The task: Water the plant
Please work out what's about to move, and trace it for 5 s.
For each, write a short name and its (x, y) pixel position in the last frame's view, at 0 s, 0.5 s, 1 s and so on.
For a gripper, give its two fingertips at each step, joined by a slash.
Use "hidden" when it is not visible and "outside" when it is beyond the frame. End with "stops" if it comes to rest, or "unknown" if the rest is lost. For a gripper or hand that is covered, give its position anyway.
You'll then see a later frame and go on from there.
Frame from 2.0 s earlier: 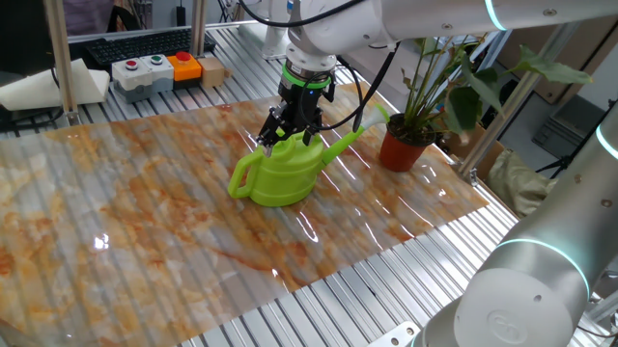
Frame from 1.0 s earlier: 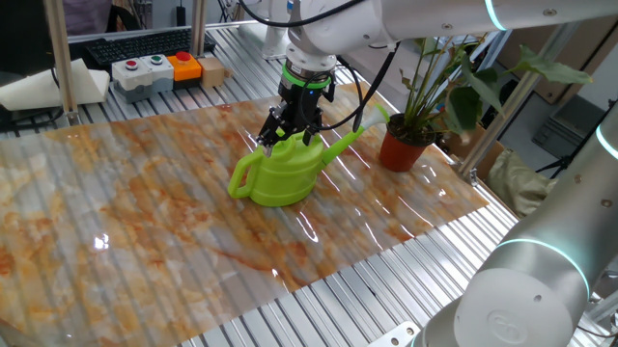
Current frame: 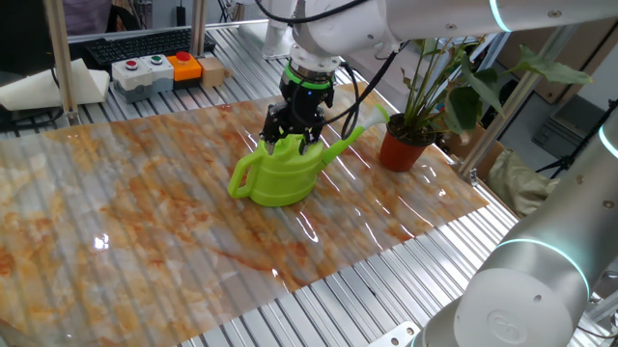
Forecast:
gripper: (270, 152)/(299, 153) (285, 148)/(298, 151) (297, 147)/(297, 147) (297, 145)/(297, 145) (296, 135)/(296, 135) (297, 126)/(297, 126) (298, 120)/(298, 120) (301, 117)/(301, 117) (304, 111)/(304, 111) (307, 108)/(307, 108) (309, 108)/(309, 108)

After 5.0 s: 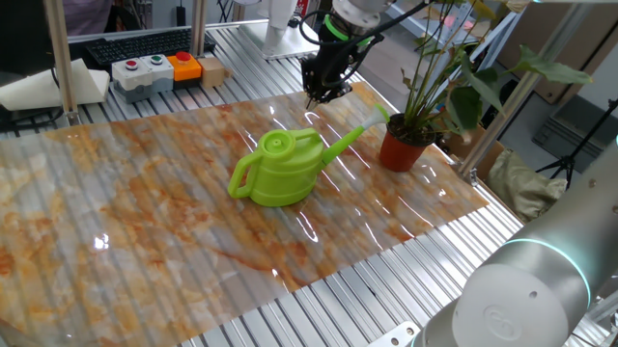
gripper: (309, 108)/(309, 108) (310, 109)/(310, 109) (307, 107)/(310, 110) (306, 107)/(311, 113) (305, 108)/(310, 114) (304, 108)/(308, 114) (303, 107)/(308, 114) (303, 108)/(308, 114) (301, 110)/(306, 116) stops

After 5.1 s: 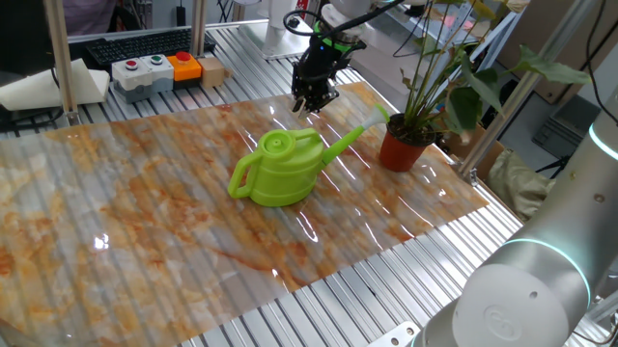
gripper: (296, 111)/(301, 117) (294, 112)/(299, 118) (293, 109)/(302, 120) (294, 109)/(303, 120) (299, 113)/(308, 124) (299, 116)/(309, 128) (301, 120)/(311, 132) (301, 123)/(310, 135) stops

